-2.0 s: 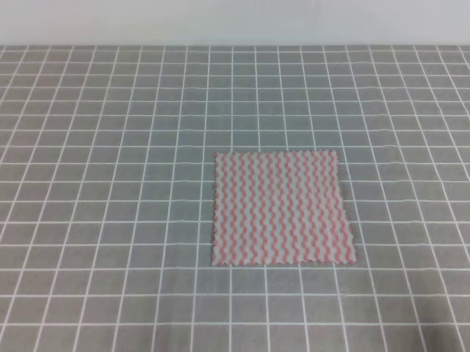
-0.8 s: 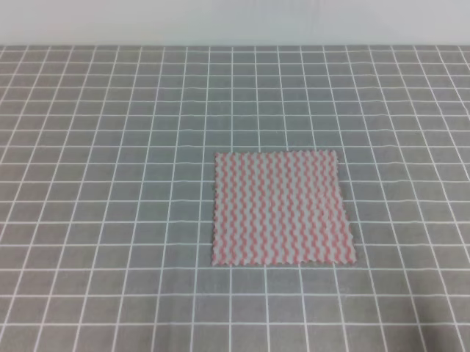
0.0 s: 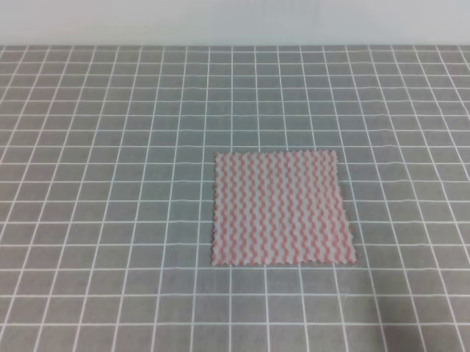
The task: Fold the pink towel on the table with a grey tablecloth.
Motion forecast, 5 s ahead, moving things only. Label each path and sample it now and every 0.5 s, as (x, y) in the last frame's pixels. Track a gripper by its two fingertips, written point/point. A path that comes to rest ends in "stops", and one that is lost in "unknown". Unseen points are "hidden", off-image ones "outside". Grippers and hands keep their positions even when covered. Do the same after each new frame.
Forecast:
pink zigzag towel: (281, 209) (281, 209) (281, 209) (281, 209) (281, 209) (281, 209) (281, 209) (281, 209) (280, 208) (276, 204) (273, 199)
left gripper: outside outside outside (118, 236)/(112, 213) (123, 241)/(117, 220) (130, 248)/(125, 231) (132, 251)/(129, 232) (137, 258)/(137, 236) (158, 281)/(168, 251) (184, 289)/(197, 257) (210, 296)/(226, 264)
right gripper: outside outside outside (351, 195)/(375, 210) (341, 205)/(363, 222) (325, 221)/(344, 243) (321, 224)/(340, 248) (322, 228)/(343, 255) (318, 220)/(344, 246) (313, 201)/(335, 224) (307, 182)/(327, 202)

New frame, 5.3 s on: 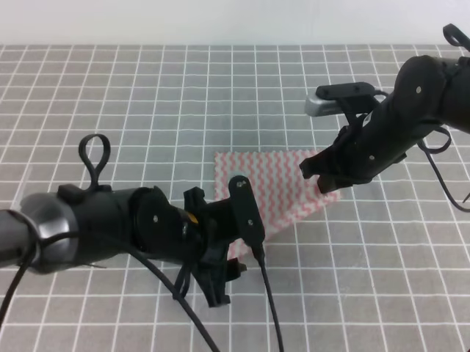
pink zigzag towel: (271, 197) (272, 194) (272, 191) (273, 188) (276, 183) (277, 179) (277, 175) stops
left gripper: (226, 301)/(244, 268) (230, 289)/(244, 253) (234, 277)/(245, 238) (238, 265)/(245, 223) (243, 223)/(248, 181) (241, 204)/(246, 165) (236, 195)/(241, 158) (234, 193)/(241, 157) (234, 190)/(241, 154) (232, 182)/(239, 148) (241, 182)/(246, 154)
right gripper: (303, 171)/(322, 189) (305, 167)/(324, 186) (307, 164)/(325, 182) (308, 161)/(326, 179) (309, 165)/(327, 182) (305, 153)/(323, 169) (309, 151)/(328, 166) (309, 152)/(329, 166) (309, 150)/(326, 164) (312, 142)/(325, 158) (315, 139)/(325, 161)

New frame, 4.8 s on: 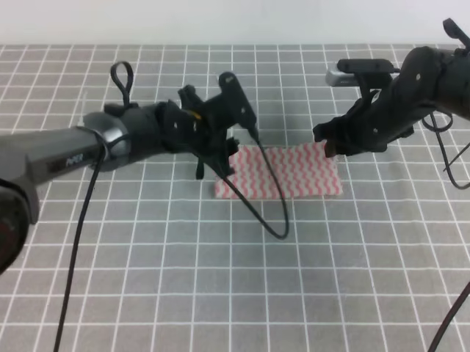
pink zigzag towel: (278, 172) (278, 172) (278, 172) (268, 173) (259, 173) (250, 174) (242, 174) stops
left gripper: (229, 175)/(237, 146) (260, 192)/(260, 167) (249, 208)/(249, 183) (237, 184)/(237, 159) (225, 159)/(224, 134) (208, 134)/(211, 109) (204, 124)/(208, 96) (205, 123)/(209, 96) (205, 123)/(209, 96) (205, 113)/(208, 86) (182, 101)/(186, 70)
right gripper: (316, 135)/(328, 154) (313, 146)/(319, 172) (309, 154)/(318, 182) (294, 143)/(305, 170) (278, 132)/(292, 158) (251, 138)/(264, 164) (219, 152)/(230, 178) (214, 145)/(214, 173) (226, 159)/(233, 183) (239, 160)/(250, 181) (261, 110)/(283, 129)

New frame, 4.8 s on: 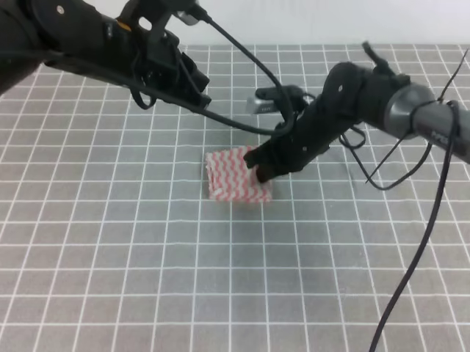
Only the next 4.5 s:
left gripper: (205, 107)/(208, 81) (148, 92)/(153, 53) (51, 260)/(69, 170) (3, 329)/(22, 258) (15, 351)/(37, 308) stops
right gripper: (247, 161)/(261, 179) (281, 35)/(316, 54) outside outside (454, 152)/(469, 186) (436, 150)/(469, 198) outside outside outside outside

